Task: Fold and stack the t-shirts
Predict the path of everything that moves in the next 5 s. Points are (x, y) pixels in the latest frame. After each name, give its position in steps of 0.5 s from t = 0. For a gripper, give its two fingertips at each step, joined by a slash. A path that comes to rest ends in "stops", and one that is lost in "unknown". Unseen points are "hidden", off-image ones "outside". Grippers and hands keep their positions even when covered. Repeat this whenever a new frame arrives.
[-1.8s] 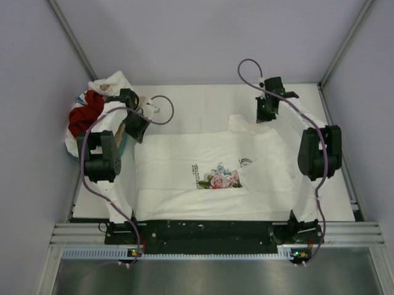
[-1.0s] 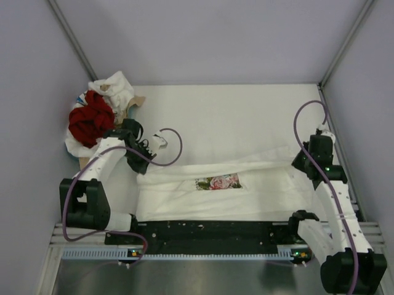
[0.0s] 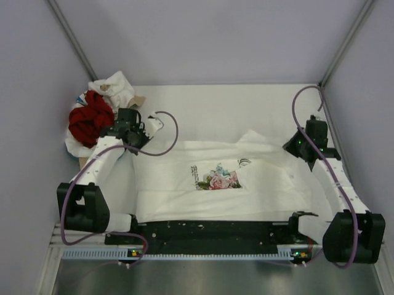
white t-shirt with floral print: (222, 180) (225, 186) (227, 188) (227, 188) (227, 188) (227, 188) (227, 188) (227, 188) (226, 188) (225, 188) (225, 167)
robot's left gripper: (139, 148)/(139, 148) (143, 178)/(143, 178) (139, 181)/(141, 190) (160, 173)/(160, 174) (154, 192)/(155, 194) (154, 174)/(157, 179) (147, 184)/(149, 188) (147, 182)/(151, 187) (142, 177)/(147, 183) (141, 175)/(146, 181) (141, 167)/(147, 174)
robot's right gripper: (285, 146)/(285, 146) (283, 174)/(284, 175) (289, 177)/(294, 183) (267, 160)/(267, 160) (272, 180)/(272, 180) (241, 151)/(241, 151) (224, 175)/(224, 175) (235, 182)/(235, 182) (254, 179)/(254, 179) (278, 171)/(279, 171) (271, 134)/(271, 134)

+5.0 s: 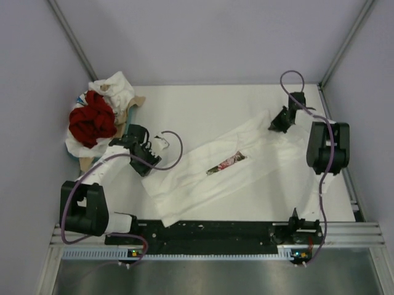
white t-shirt with floral print: (225, 166) (224, 158) (222, 157) (220, 155) (219, 155) (219, 155) (220, 153) (224, 145) (228, 135) stops
robot's left gripper: (142, 168)/(148, 174) (153, 172)/(157, 178) (158, 177)/(160, 183) (168, 179)/(170, 192) (166, 193)/(163, 206) (164, 196)/(163, 202) (163, 200)/(163, 200) (179, 164)/(179, 164) (196, 131)/(196, 131) (200, 130)/(200, 130) (198, 121)/(201, 129)
robot's right gripper: (268, 129)/(269, 129) (277, 116)/(278, 117) (275, 121)/(276, 121) (262, 103)/(268, 104) (214, 191)/(219, 171) (216, 230)/(210, 214) (205, 222)/(205, 222) (218, 180)/(218, 180) (240, 150)/(240, 150) (244, 147)/(244, 146) (249, 145)/(253, 140)

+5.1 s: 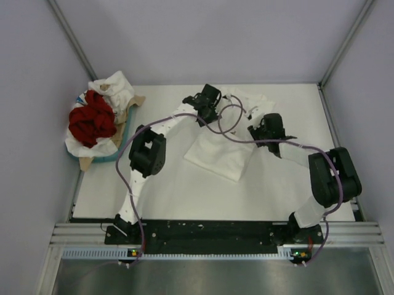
white t-shirt with floral print: (230, 133) (230, 133) (230, 134) (230, 135) (231, 135) (231, 135) (228, 147) (226, 168) (223, 168) (226, 166) (230, 165)
robot's left gripper: (198, 112)/(203, 121) (197, 128)/(199, 134) (191, 155)/(192, 160) (192, 154)/(193, 162) (191, 160)/(190, 168) (190, 165)/(189, 166) (184, 174)/(184, 174) (176, 182)/(176, 182) (196, 140)/(196, 140) (208, 127)/(208, 127) (209, 124)/(212, 130)
robot's right gripper: (256, 138)/(262, 134) (253, 128)/(255, 128) (250, 152)/(250, 152) (256, 143)/(260, 143) (239, 187)/(240, 174) (239, 182)/(239, 178) (240, 188)/(240, 187) (245, 195)/(245, 195) (259, 164)/(259, 164) (265, 153)/(265, 153) (267, 153)/(270, 152)

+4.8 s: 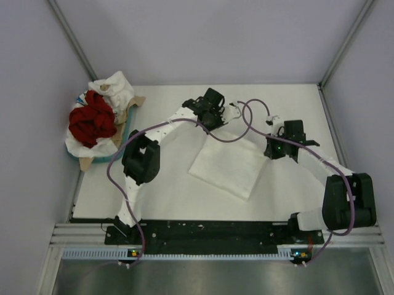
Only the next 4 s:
white t-shirt with floral print: (229, 165) (233, 165) (233, 164) (237, 158) (266, 143) (296, 129) stops
robot's left gripper: (212, 129)/(212, 129) (202, 115)/(206, 122) (201, 137)/(207, 144) (191, 139)/(197, 145) (181, 140)/(187, 147) (174, 136)/(181, 143) (171, 135)/(178, 142) (159, 138)/(168, 146) (150, 148)/(161, 155)
robot's right gripper: (266, 154)/(266, 153) (275, 139)/(282, 139) (262, 162)/(269, 165) (264, 149)/(264, 149) (290, 130)/(290, 130) (318, 115)/(319, 115) (318, 101)/(333, 98) (262, 113)/(283, 109) (266, 142)/(287, 139)

